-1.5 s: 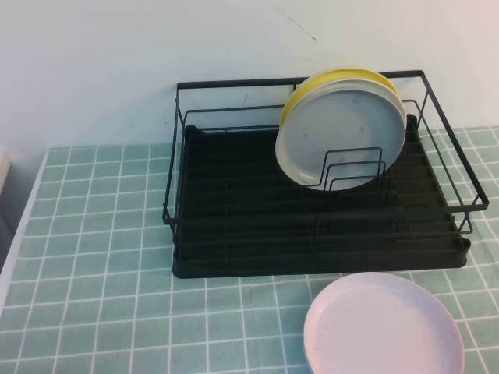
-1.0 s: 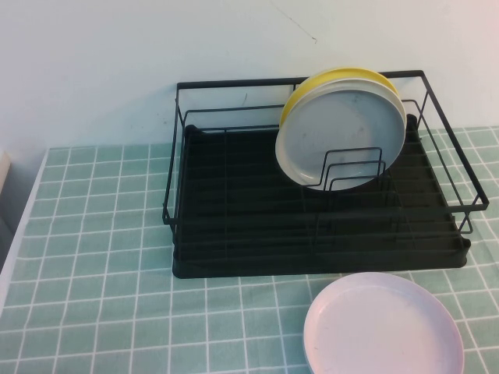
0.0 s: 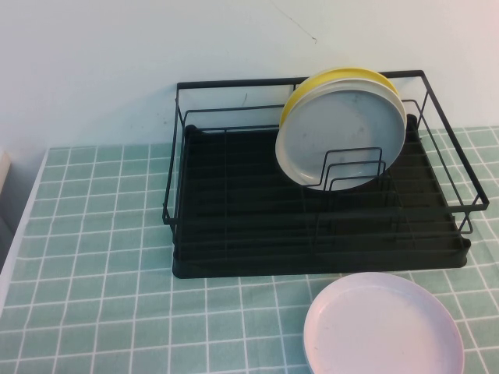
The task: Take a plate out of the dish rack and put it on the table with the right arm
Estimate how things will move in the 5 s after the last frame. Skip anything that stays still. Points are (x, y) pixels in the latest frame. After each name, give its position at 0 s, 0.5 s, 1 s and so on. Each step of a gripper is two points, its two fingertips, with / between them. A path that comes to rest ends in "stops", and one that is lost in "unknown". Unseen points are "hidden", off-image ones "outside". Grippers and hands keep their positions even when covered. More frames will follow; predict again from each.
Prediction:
grey plate: (340, 140) (340, 140) (340, 140) (340, 140) (340, 140) (340, 140) (340, 140) (340, 140) (340, 140) (338, 124) (335, 103)
robot's right gripper: outside outside outside outside outside outside (452, 92)/(453, 91) (397, 106)/(416, 79) (378, 131)/(394, 104) (389, 108)/(392, 104) (387, 90)/(388, 89)

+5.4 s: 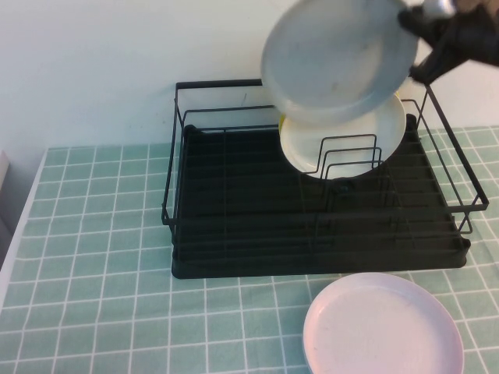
grey plate: (339, 57) (370, 145) (398, 277) (389, 328) (384, 334) stops
robot's right gripper: (406, 14)/(407, 14) (440, 35)/(441, 35) (465, 254)/(466, 254) (446, 287)/(449, 285) (434, 275)/(446, 268) outside outside outside outside outside outside

